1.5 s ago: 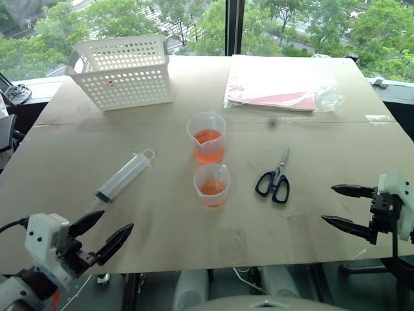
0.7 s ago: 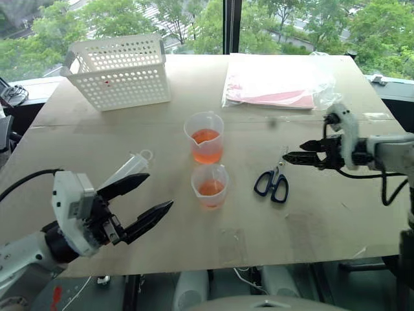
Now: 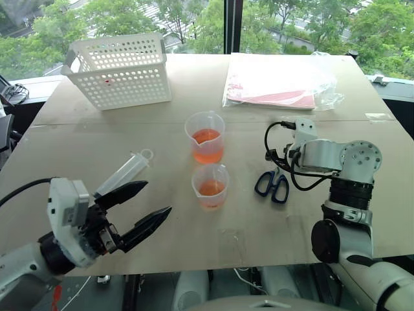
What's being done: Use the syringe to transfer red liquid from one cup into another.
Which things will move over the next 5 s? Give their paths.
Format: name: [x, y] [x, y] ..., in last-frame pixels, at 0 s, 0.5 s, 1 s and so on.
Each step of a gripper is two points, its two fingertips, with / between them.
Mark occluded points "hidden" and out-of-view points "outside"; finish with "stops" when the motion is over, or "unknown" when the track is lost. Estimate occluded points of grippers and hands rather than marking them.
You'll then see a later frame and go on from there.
blue-handled scissors: [275, 180] [283, 182] [291, 184] [316, 178] [329, 159] stops
clear plastic syringe: [123, 178] [123, 178] [123, 178] [123, 178] [123, 178] [123, 178] [123, 178] [123, 177] [122, 174] [122, 172] [112, 177]
left gripper: [148, 182]/[172, 207] [158, 182]/[178, 214] [168, 182]/[184, 222] [180, 180]/[193, 227] [191, 167]/[205, 211] [135, 153]/[160, 173] [96, 161]/[119, 178] [105, 162]/[124, 177] [118, 159]/[132, 173] [131, 156]/[140, 169] [124, 159]/[133, 172]
right gripper: [283, 157]/[275, 162] [286, 161]/[279, 165] [290, 164]/[284, 168] [310, 161]/[305, 166] [322, 145]/[317, 150] [305, 119]/[297, 146] [280, 138]/[288, 185] [275, 148]/[283, 198] [274, 150]/[279, 201] [273, 152]/[274, 203] [272, 139]/[274, 193]

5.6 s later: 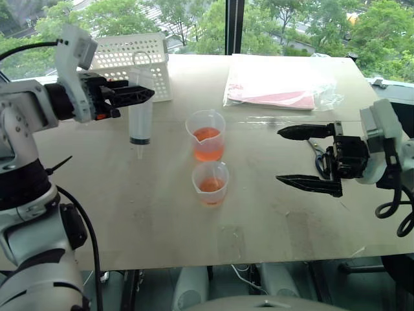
clear plastic syringe: [140, 104] [201, 49] [204, 87] [207, 112] [208, 114] [209, 114] [208, 115] [201, 112] [201, 109] [207, 108] [195, 88]
left gripper: [137, 82]/[155, 92] [191, 25]/[212, 32] [197, 67]/[215, 77] [203, 95]/[219, 105] [203, 98]/[219, 108] [204, 98]/[220, 108] [203, 98]/[219, 109] [197, 96]/[213, 106] [196, 97]/[212, 107] [202, 100]/[218, 110] [186, 75]/[204, 80]
right gripper: [277, 132]/[276, 177] [281, 84]/[262, 111] [266, 71]/[245, 95] [247, 60]/[226, 79] [228, 66]/[214, 79] [215, 73]/[206, 83] [210, 78]/[205, 84] [204, 74]/[199, 79] [201, 66]/[197, 72] [208, 57]/[201, 69] [254, 87]/[243, 119]

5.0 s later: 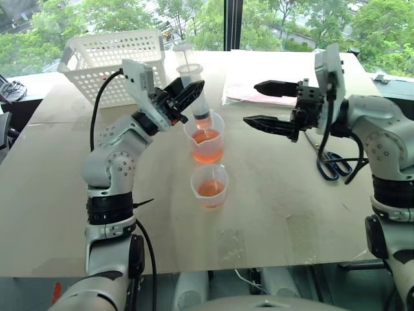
clear plastic syringe: [195, 88] [199, 73] [213, 139] [216, 141] [214, 146] [214, 150] [215, 151] [215, 153] [216, 160] [209, 153] [173, 128]
left gripper: [186, 75]/[204, 80] [190, 58]/[211, 65] [208, 130]/[225, 145] [212, 132]/[228, 146] [210, 138]/[226, 152] [210, 141]/[226, 155] [211, 142]/[227, 156] [210, 144]/[227, 157] [212, 146]/[228, 159] [203, 137]/[221, 150] [162, 108]/[181, 114]
right gripper: [254, 87]/[243, 119] [283, 134]/[277, 168] [282, 132]/[271, 165] [270, 106]/[266, 145] [241, 98]/[235, 127] [223, 100]/[219, 119] [216, 106]/[214, 115] [213, 112]/[212, 120] [211, 124]/[210, 132] [216, 118]/[217, 135] [243, 104]/[250, 150]

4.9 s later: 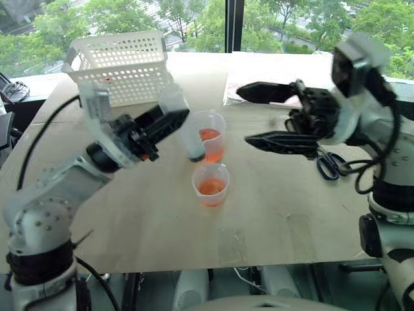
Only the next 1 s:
clear plastic syringe: [183, 124] [133, 143] [144, 154]
left gripper: [169, 104]/[190, 110] [135, 124]/[146, 130] [153, 141]/[160, 147]
right gripper: [236, 91]/[245, 139] [273, 155]/[273, 194] [281, 170]/[278, 210]

